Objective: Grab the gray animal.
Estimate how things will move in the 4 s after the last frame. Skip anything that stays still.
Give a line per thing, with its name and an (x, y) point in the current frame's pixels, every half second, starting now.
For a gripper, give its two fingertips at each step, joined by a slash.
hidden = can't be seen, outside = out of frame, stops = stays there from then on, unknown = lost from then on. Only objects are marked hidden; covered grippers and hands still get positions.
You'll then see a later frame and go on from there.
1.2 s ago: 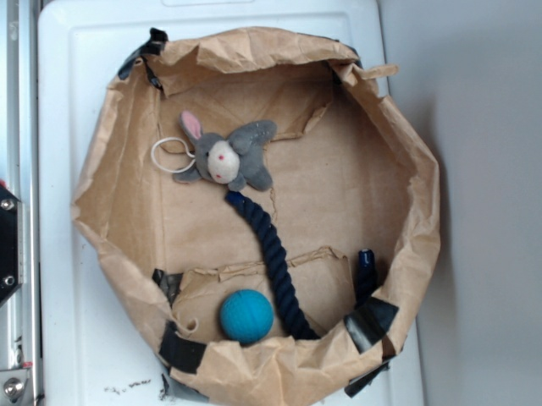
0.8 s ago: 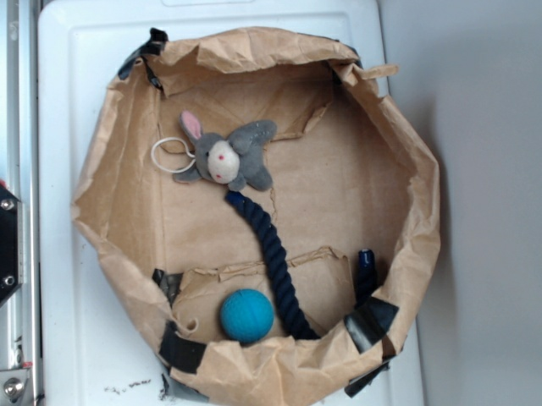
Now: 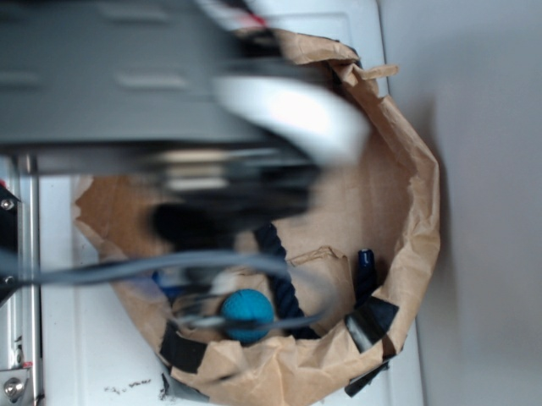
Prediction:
gray plush bunny: hidden (226, 156) (226, 156) (226, 156) (226, 156) (226, 156) (231, 154) (242, 152) (249, 151)
black robot gripper: (220, 275)/(229, 127) (294, 254)/(326, 127) (286, 251)/(320, 127) (265, 239)/(302, 123) (243, 199)/(269, 106) (223, 200)/(247, 111) (220, 193)/(239, 121) (240, 175)/(254, 135) (246, 173)/(261, 133)

